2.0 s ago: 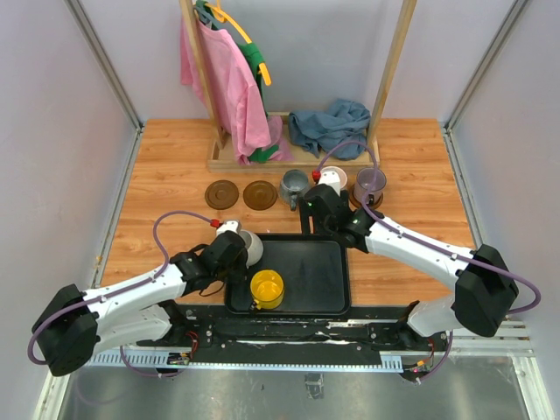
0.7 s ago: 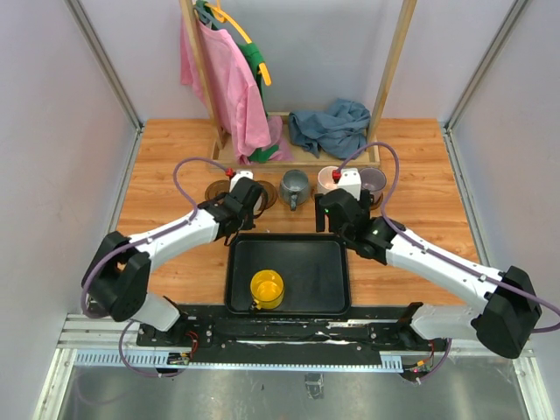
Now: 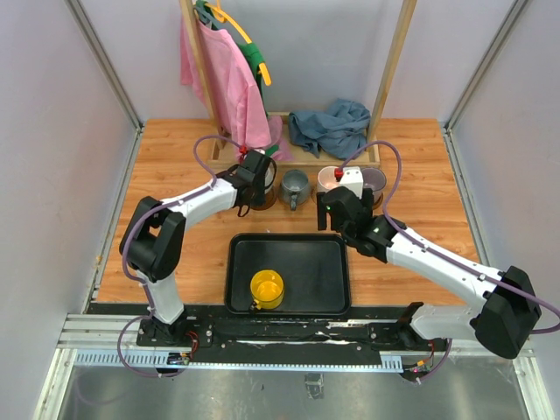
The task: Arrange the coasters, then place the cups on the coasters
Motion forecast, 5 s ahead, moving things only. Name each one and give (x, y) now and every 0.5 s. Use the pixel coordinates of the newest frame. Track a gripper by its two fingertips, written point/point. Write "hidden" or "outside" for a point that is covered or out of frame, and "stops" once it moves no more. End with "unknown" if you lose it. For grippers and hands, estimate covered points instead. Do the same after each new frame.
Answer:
robot's left gripper: (254, 199)/(258, 199) (255, 204)/(260, 204) (256, 206)/(260, 206) (255, 208)/(260, 208) (255, 207)/(260, 207) (247, 204)/(265, 204) (242, 203)/(266, 203) (236, 239)/(260, 243) (253, 265)/(276, 274) (249, 288)/(274, 298) (244, 300)/(271, 310)
robot's right gripper: (325, 213)/(354, 211) (326, 212)/(355, 210) (324, 214)/(353, 211) (323, 216)/(353, 214) (323, 217)/(352, 215) (322, 219)/(351, 216) (322, 220)/(351, 217) (319, 224)/(347, 220) (319, 231)/(347, 227) (322, 234)/(351, 231) (321, 235)/(350, 232)

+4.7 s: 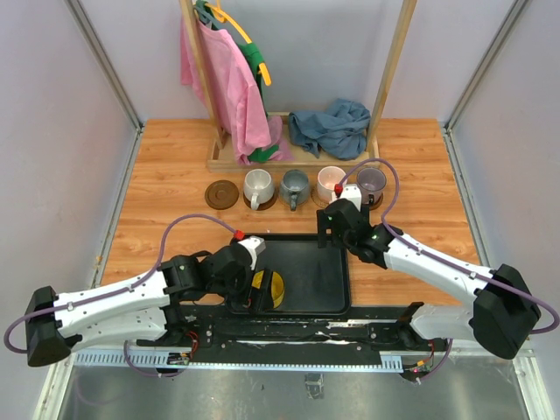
yellow glass mug: (267, 290) (267, 290) (266, 279) (264, 270) (263, 264) (263, 263) (261, 261) (259, 257) (258, 247) (239, 229) (220, 208)
robot's left gripper: (248, 294)/(273, 305) (244, 298)/(270, 308) (245, 283)/(269, 291) (248, 276)/(270, 284) (249, 274)/(266, 279) (248, 276)/(266, 282) (250, 281)/(256, 283) (251, 278)/(256, 279) (250, 273)/(254, 274) (238, 253)/(243, 254) (211, 229)/(216, 228)

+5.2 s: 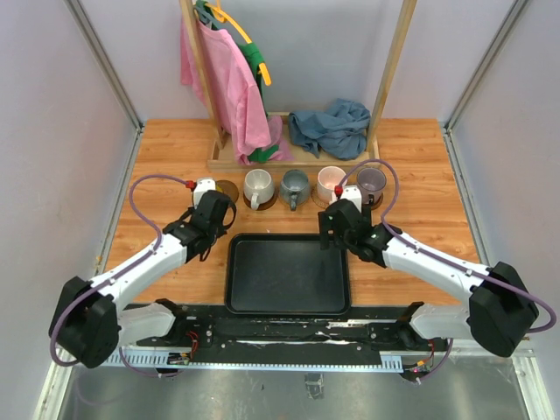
yellow glass mug: (213, 198) (216, 189) (220, 180) (219, 182) (218, 184) stops
robot's left gripper: (210, 224)/(214, 223) (211, 203)/(215, 203) (219, 200)/(223, 199) (219, 203)/(223, 203) (217, 203)/(221, 203) (217, 207)/(221, 206) (218, 207)/(222, 206) (213, 207)/(224, 206) (209, 209)/(223, 207) (204, 212)/(218, 210) (203, 213)/(219, 210)

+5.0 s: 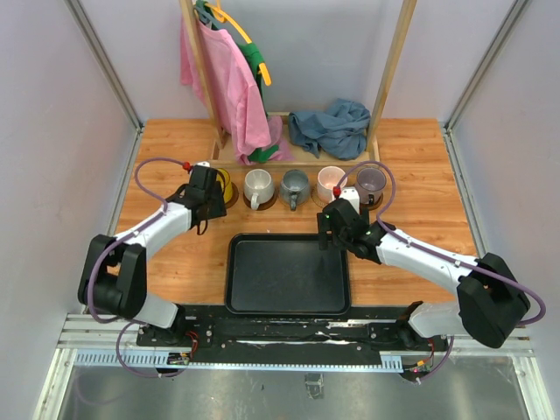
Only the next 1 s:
robot's left gripper: (203, 213)/(220, 210) (188, 204)/(217, 195) (172, 218)/(202, 206)
robot's right gripper: (324, 239)/(353, 236) (349, 217)/(381, 220) (423, 216)/(454, 237)

